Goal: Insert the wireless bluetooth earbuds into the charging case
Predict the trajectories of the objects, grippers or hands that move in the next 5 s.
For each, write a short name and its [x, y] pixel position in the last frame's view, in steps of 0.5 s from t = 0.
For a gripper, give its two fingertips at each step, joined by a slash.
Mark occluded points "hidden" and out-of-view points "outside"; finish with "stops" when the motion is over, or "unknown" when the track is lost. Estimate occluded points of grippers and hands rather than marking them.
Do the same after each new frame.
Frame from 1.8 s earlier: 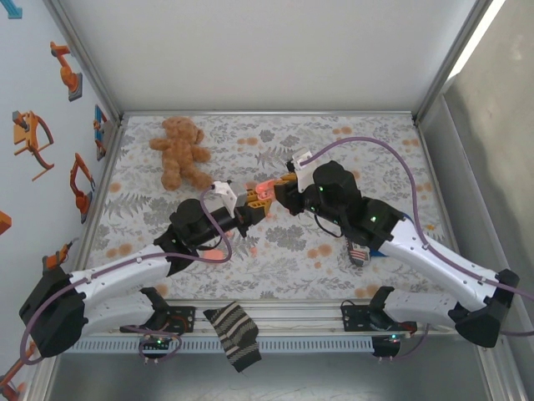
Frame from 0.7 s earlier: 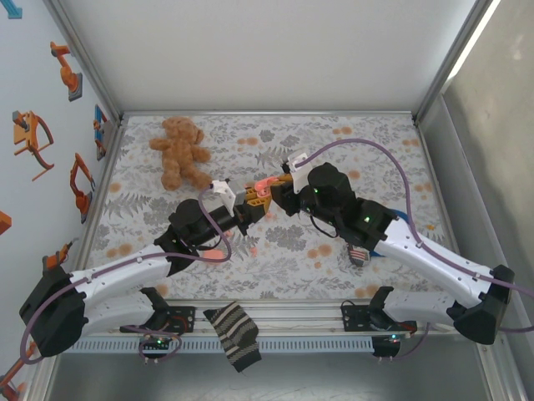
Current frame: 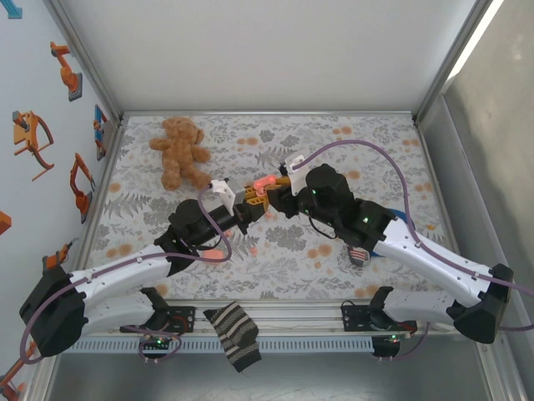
pink charging case: [264, 185] [264, 187] [262, 190] [255, 193] [248, 197] [240, 200] [244, 204] [248, 215] [249, 219] [247, 220] [254, 212]
robot's left gripper: [265, 192]/[269, 198] [267, 194]/[270, 199] [261, 197]/[265, 202] [240, 200]/[244, 206] [240, 203]/[243, 209] [240, 203]/[243, 209] [240, 206]/[244, 212] [245, 217]/[247, 223] [246, 220]/[247, 227] [245, 221]/[246, 228] [231, 199]/[245, 232]
robot's right gripper: [268, 188]/[276, 183] [270, 176]/[287, 167] [281, 167]/[305, 159] [248, 191]/[261, 184] [235, 197]/[244, 191] [239, 196]/[246, 190] [253, 200]/[264, 188] [265, 222]/[270, 196] [256, 230]/[257, 212] [253, 225]/[253, 218] [256, 218]/[258, 212]

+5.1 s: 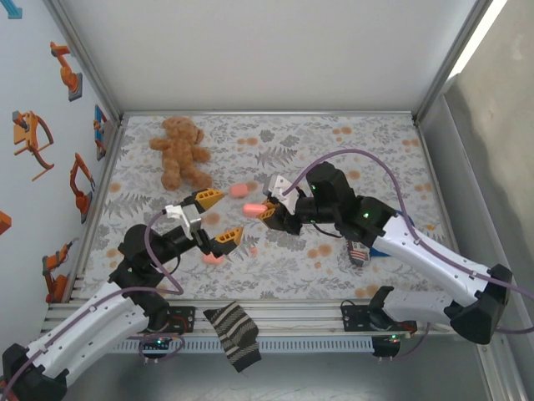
pink charging case: [255, 210] [278, 190] [306, 192] [314, 200] [318, 200] stops
robot's left gripper: [223, 196]/[240, 228] [197, 198]/[221, 225] [165, 201]/[196, 220] [168, 201]/[199, 218] [172, 201]/[202, 218] [172, 202]/[202, 218] [169, 201]/[200, 217] [160, 200]/[194, 208] [153, 196]/[187, 201] [145, 204]/[174, 200] [148, 209]/[175, 204]
robot's right gripper: [260, 216]/[262, 210] [281, 197]/[285, 194] [308, 197]/[312, 197] [314, 206]/[318, 207] [318, 199]/[322, 201] [319, 201]/[326, 203] [326, 197]/[335, 199] [324, 172]/[338, 171] [296, 188]/[314, 166] [266, 199]/[271, 170] [254, 201]/[253, 176]

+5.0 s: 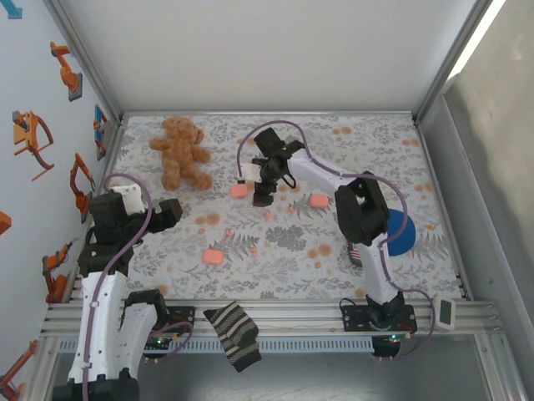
pink charging case: [239, 190] [239, 190] [239, 190] [239, 192] [242, 191] [246, 190] hidden [295, 189] stops
robot's left gripper: [148, 208]/[175, 204] [149, 210]/[176, 206] [148, 210]/[176, 206] [149, 211]/[176, 206] [149, 211]/[176, 207] [160, 205]/[183, 200] [205, 194]/[219, 194] [258, 189]/[270, 193] [282, 192]/[293, 198] [290, 194]/[296, 197] [290, 195]/[294, 197]
robot's right gripper: [254, 201]/[253, 176] [247, 198]/[246, 176] [241, 200]/[238, 181] [242, 200]/[239, 185] [242, 199]/[241, 189] [252, 186]/[252, 173] [283, 190]/[287, 176] [295, 197]/[301, 183] stops

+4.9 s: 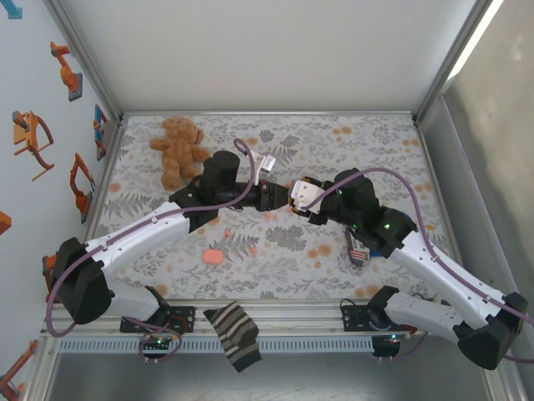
pink charging case: [294, 189] [293, 189] [277, 187] [267, 194] [264, 198] [264, 198] [262, 195] [261, 196] [259, 199] [249, 205] [240, 211]
robot's left gripper: [290, 195]/[294, 197] [290, 195]/[293, 197] [270, 191]/[273, 195] [260, 196]/[262, 203] [258, 200]/[260, 207] [258, 201]/[260, 208] [257, 198]/[259, 205] [258, 202]/[260, 209] [253, 205]/[255, 212] [239, 213]/[242, 220] [228, 220]/[231, 227]
robot's right gripper: [293, 200]/[298, 186] [292, 203]/[300, 183] [293, 205]/[313, 170] [282, 212]/[297, 176] [271, 207]/[284, 172] [270, 197]/[285, 164] [269, 191]/[285, 159] [268, 184]/[287, 152] [287, 170]/[314, 145] [298, 165]/[328, 159] [284, 188]/[301, 186]

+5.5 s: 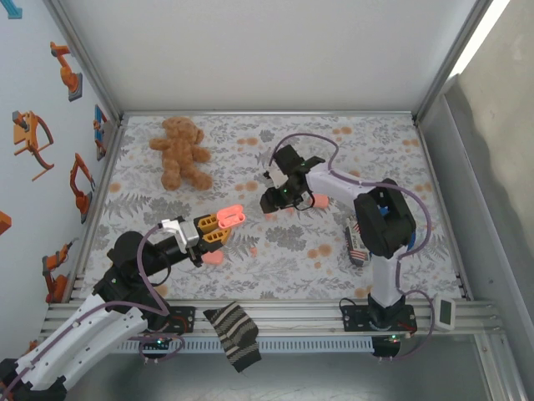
pink charging case: [231, 216] [232, 216] [233, 215] [234, 215] [234, 215] [233, 214] [232, 212] [232, 208] [237, 204] [244, 200] [252, 195]
pink earbud: [269, 216] hidden hidden hidden hidden hidden hidden hidden hidden [278, 179] [259, 189]
robot's left gripper: [225, 222]/[228, 228] [225, 221]/[228, 227] [227, 220]/[230, 227] [228, 220]/[231, 227] [228, 220]/[231, 226] [228, 220]/[231, 226] [227, 218]/[230, 224] [226, 214]/[229, 220] [228, 212]/[232, 218] [240, 208]/[244, 213] [248, 202]/[252, 207]
robot's right gripper: [265, 210]/[277, 207] [257, 212]/[266, 209] [260, 214]/[267, 211] [262, 216]/[269, 214] [265, 217]/[270, 215] [267, 217]/[270, 216] [270, 215]/[272, 214] [278, 196]/[281, 194] [289, 177]/[292, 175] [280, 175]/[282, 173] [259, 186]/[261, 183]

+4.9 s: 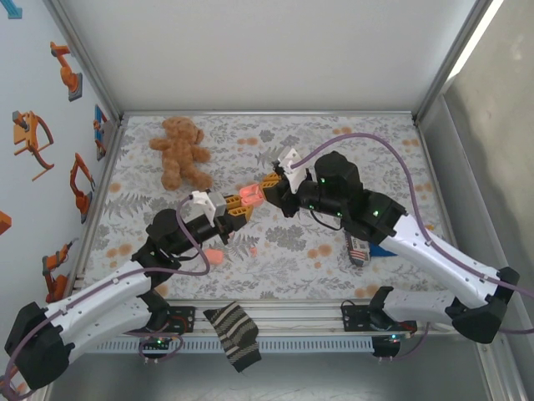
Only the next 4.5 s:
pink charging case: [252, 195] [251, 194] [251, 194] [250, 194] [248, 195] [244, 196] [239, 200] [232, 203] [229, 205] [228, 206]
pink earbud: [260, 188] [251, 192] [247, 196] [244, 198] [243, 199] [240, 201] [234, 206] [228, 209] [225, 211] [224, 211]
robot's left gripper: [248, 202]/[251, 207] [248, 201]/[251, 207] [248, 202]/[251, 207] [247, 202]/[250, 207] [246, 201]/[249, 207] [242, 203]/[245, 209] [234, 207]/[238, 212] [229, 210]/[232, 216] [224, 212]/[228, 218] [224, 212]/[227, 218]
robot's right gripper: [261, 185]/[263, 182] [252, 192]/[254, 189] [250, 193]/[252, 190] [246, 196]/[248, 192] [241, 197]/[248, 186] [256, 179]/[275, 159] [284, 168]/[316, 155] [286, 189]/[311, 184] [285, 203]/[301, 200] [285, 209]/[299, 205]

